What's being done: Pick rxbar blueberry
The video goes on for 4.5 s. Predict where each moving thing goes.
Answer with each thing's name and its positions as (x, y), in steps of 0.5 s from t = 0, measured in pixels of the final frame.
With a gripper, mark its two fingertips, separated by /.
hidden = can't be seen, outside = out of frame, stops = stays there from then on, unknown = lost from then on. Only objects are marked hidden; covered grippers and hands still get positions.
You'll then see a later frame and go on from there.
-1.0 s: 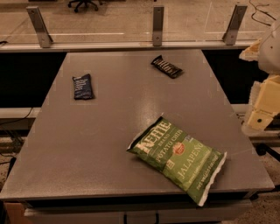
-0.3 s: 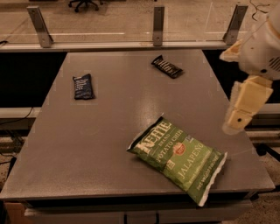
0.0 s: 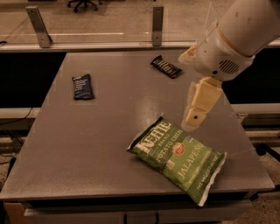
blue RXBAR blueberry bar: (83, 87) (83, 87) (83, 87) (83, 87) (83, 87) (83, 87) (83, 87) (82, 87) (80, 87) (80, 81)
robot gripper: (186, 128)/(179, 59) (141, 121)/(135, 56) (115, 114)/(114, 49) (105, 112)/(109, 50) (91, 109)/(101, 55) (83, 106)/(97, 59) (79, 103)/(94, 62) (76, 97)/(87, 71) (73, 92)/(81, 75) (74, 81)/(77, 74)

